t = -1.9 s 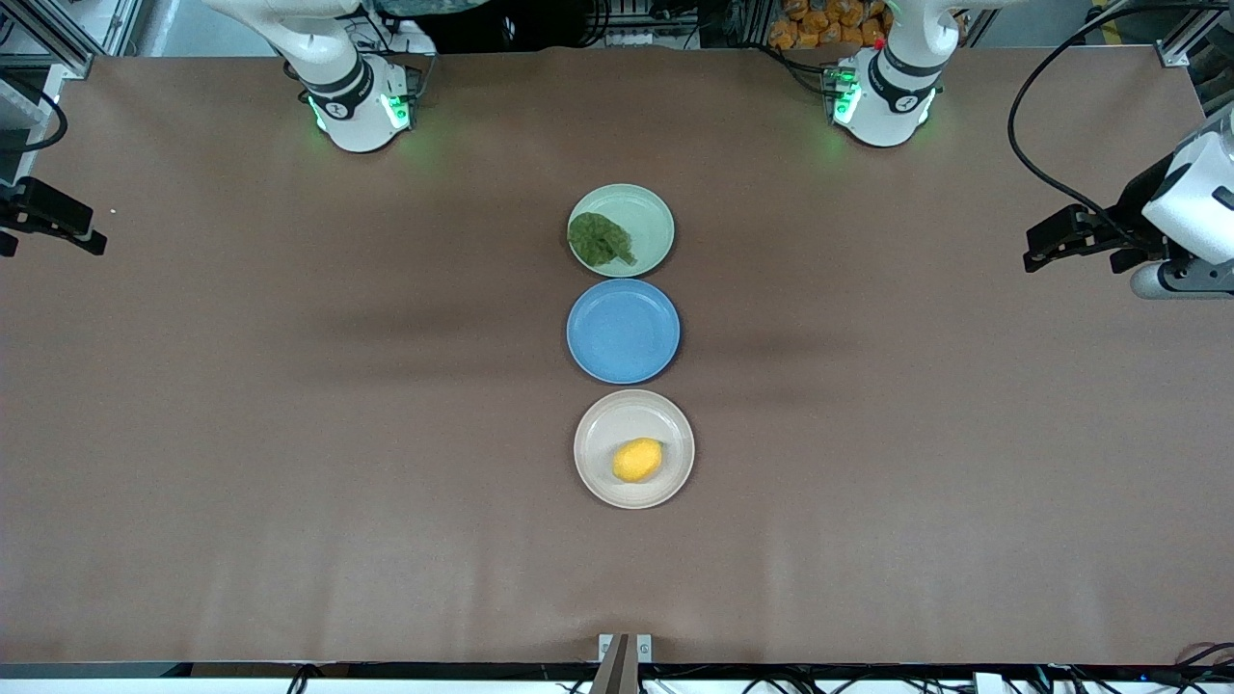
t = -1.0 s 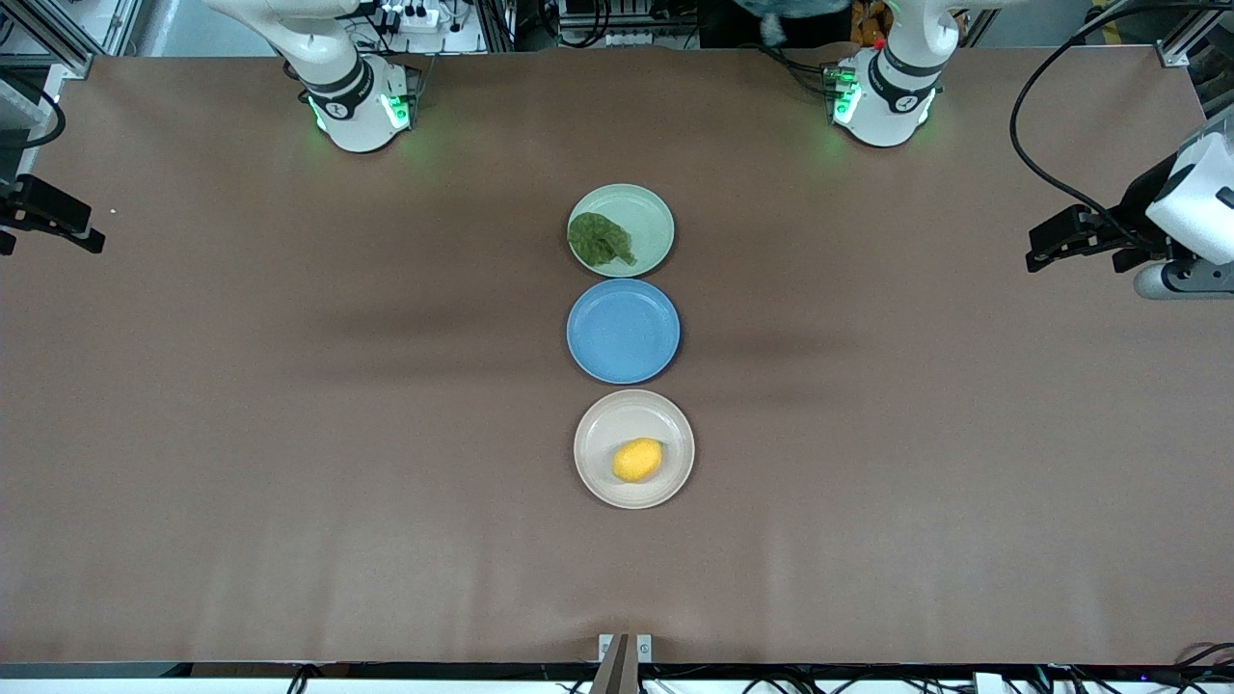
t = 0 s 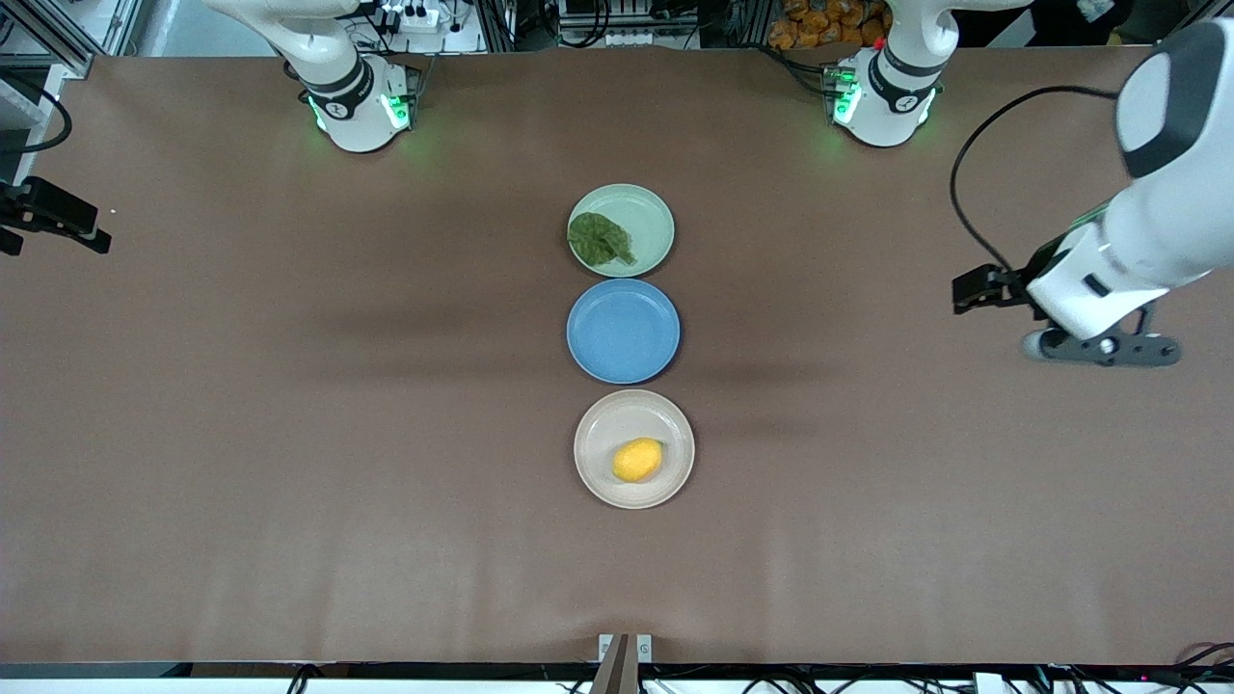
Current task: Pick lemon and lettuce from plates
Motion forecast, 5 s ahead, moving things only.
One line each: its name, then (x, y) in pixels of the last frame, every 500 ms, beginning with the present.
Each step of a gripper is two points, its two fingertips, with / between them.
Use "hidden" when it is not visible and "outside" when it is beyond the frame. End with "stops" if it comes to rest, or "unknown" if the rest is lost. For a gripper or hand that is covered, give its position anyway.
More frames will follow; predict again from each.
robot's left gripper: (957, 308)/(1030, 313) (863, 347)/(930, 359) (802, 389)/(867, 399) (721, 421)/(780, 429) (670, 439)/(725, 444) (633, 443)/(685, 446) (620, 446)/(670, 449) (613, 445)/(662, 448) (607, 446)/(655, 450) (610, 453)/(659, 456) (612, 459)/(661, 462)
robot's right gripper: (24, 248)/(105, 246) (28, 247)/(109, 245) (55, 243)/(136, 241) (101, 237)/(180, 239) (167, 234)/(244, 235) (255, 222)/(330, 223) (347, 201)/(418, 210) (437, 185)/(500, 202) (502, 194)/(558, 215) (535, 204)/(587, 227) (553, 216)/(602, 238)

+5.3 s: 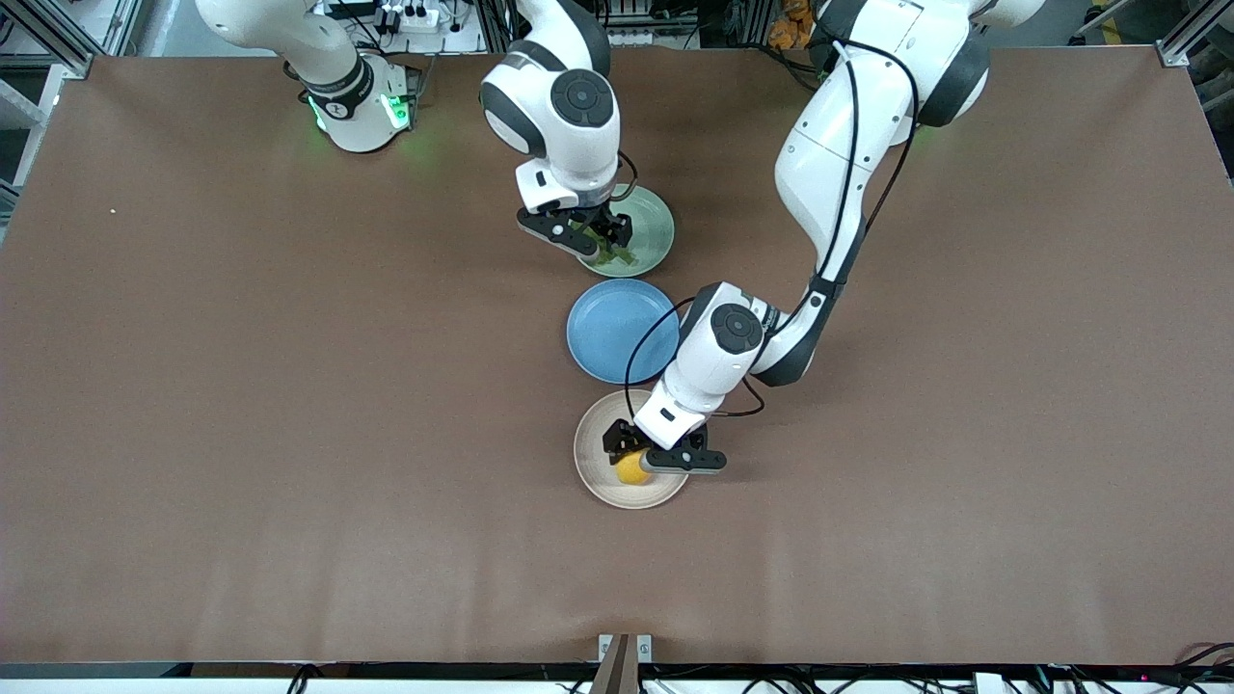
yellow lemon: (634, 465) (634, 465) (634, 465) (635, 464) (645, 461) (666, 458) (707, 453) (757, 446) (824, 438) (897, 417) (932, 407)
green lettuce leaf: (600, 239) (600, 239) (600, 239) (600, 239) (600, 239) (600, 239) (598, 242) (594, 248) (545, 279) (473, 327) (388, 356)
robot's left gripper: (611, 460)/(659, 462) (610, 462)/(657, 462) (611, 463)/(650, 463) (612, 462)/(651, 461) (617, 454)/(657, 452) (643, 455)/(685, 450) (666, 450)/(709, 443) (728, 450)/(773, 441) (795, 447)/(841, 441) (871, 424)/(919, 421) (910, 411)/(959, 409)
robot's right gripper: (561, 222)/(608, 245) (577, 229)/(619, 255) (591, 230)/(628, 259) (595, 236)/(630, 264) (593, 234)/(628, 261) (603, 243)/(622, 257) (618, 248)/(619, 249) (615, 257)/(617, 258) (560, 284)/(562, 285) (491, 329)/(493, 331) (393, 366)/(395, 367)

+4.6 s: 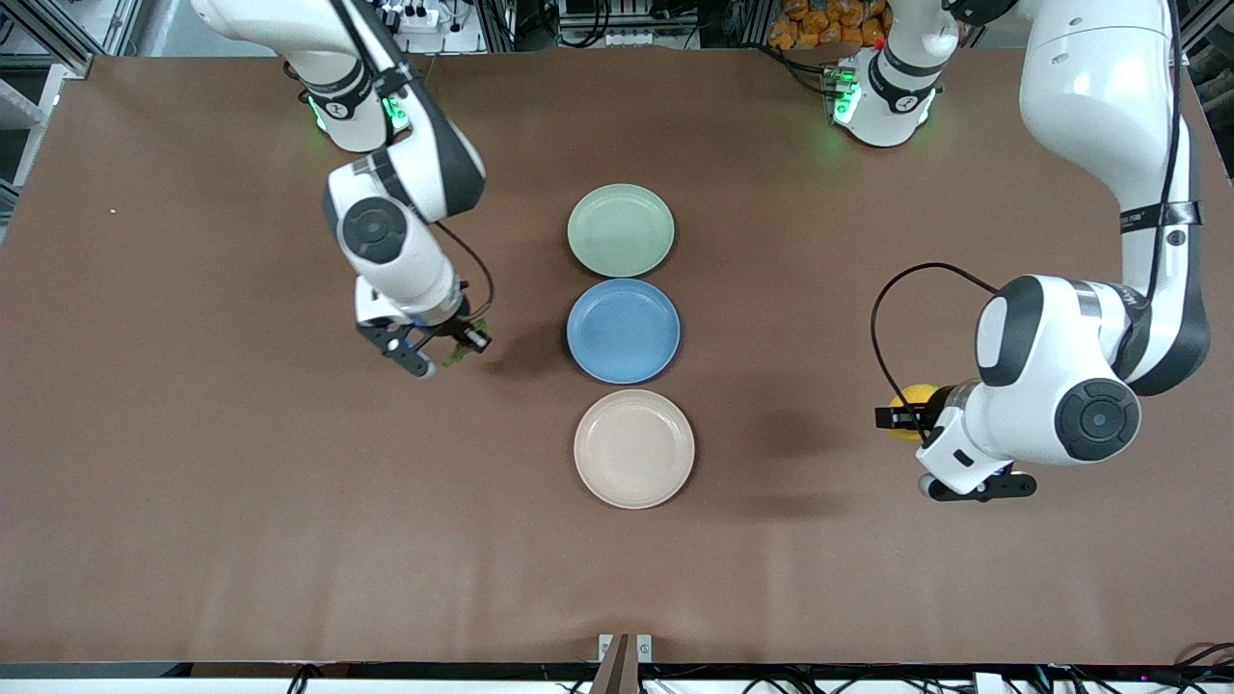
yellow lemon: (916, 411) (938, 405) (950, 402) (936, 404) (930, 403) (925, 402) (929, 387) stops
green lettuce leaf: (453, 341) (365, 361) (292, 378) (272, 386) (286, 399) (308, 407) stops
robot's left gripper: (883, 418)/(932, 414) (916, 409)/(966, 407) (922, 406)/(970, 405) (904, 405)/(948, 405) (904, 405)/(946, 403) (896, 406)/(938, 405) (892, 407)/(942, 405) (900, 410)/(953, 410) (920, 407)/(977, 407) (959, 389)/(1021, 386) (982, 355)/(1048, 352)
robot's right gripper: (469, 340)/(472, 341) (371, 371)/(373, 372) (293, 378)/(296, 379) (266, 383)/(269, 384) (228, 378)/(257, 387) (215, 375)/(266, 389) (218, 363)/(270, 372) (214, 341)/(267, 349) (203, 328)/(257, 335) (189, 319)/(245, 326) (137, 292)/(202, 298)

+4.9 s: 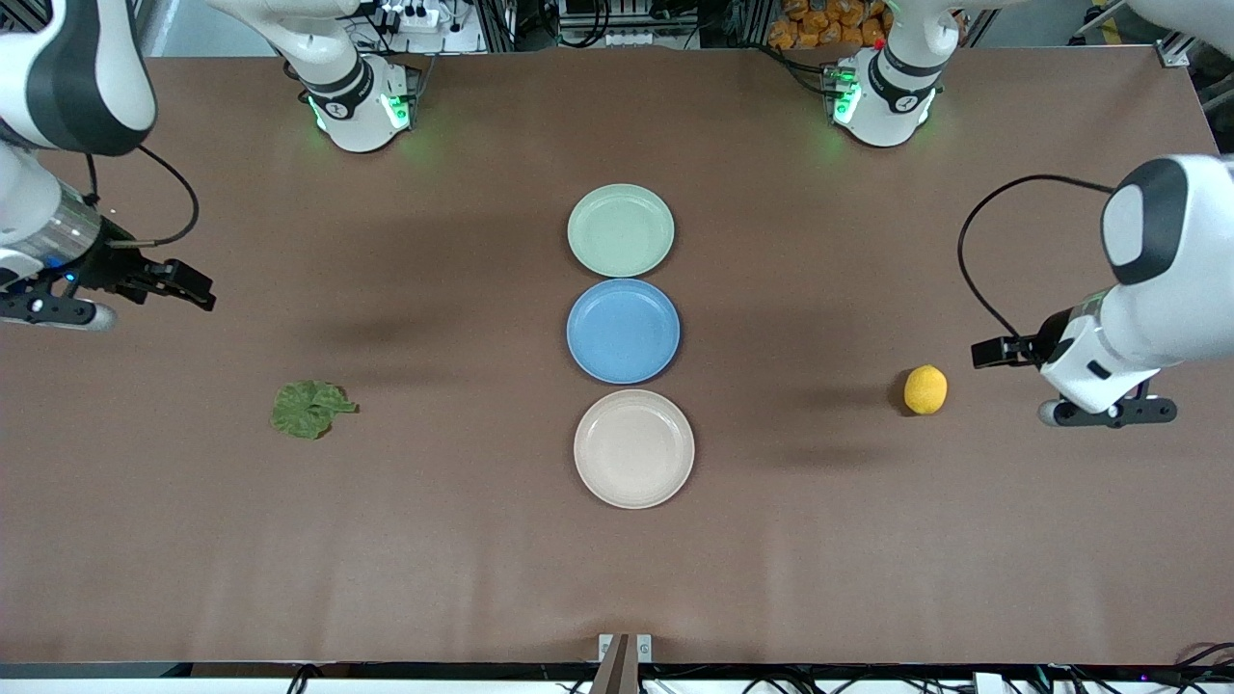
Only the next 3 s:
robot's left gripper: (977, 362)/(1043, 359) (1000, 327)/(1071, 324) (1006, 302)/(1080, 299) (1017, 291)/(1094, 288) (1035, 272)/(1115, 269) (1040, 267)/(1122, 264) (1045, 269)/(1125, 265)
robot's right gripper: (145, 297)/(208, 304) (97, 256)/(169, 261) (61, 224)/(139, 225) (53, 208)/(134, 208) (53, 225)/(133, 226) (58, 243)/(137, 244) (57, 243)/(137, 244)

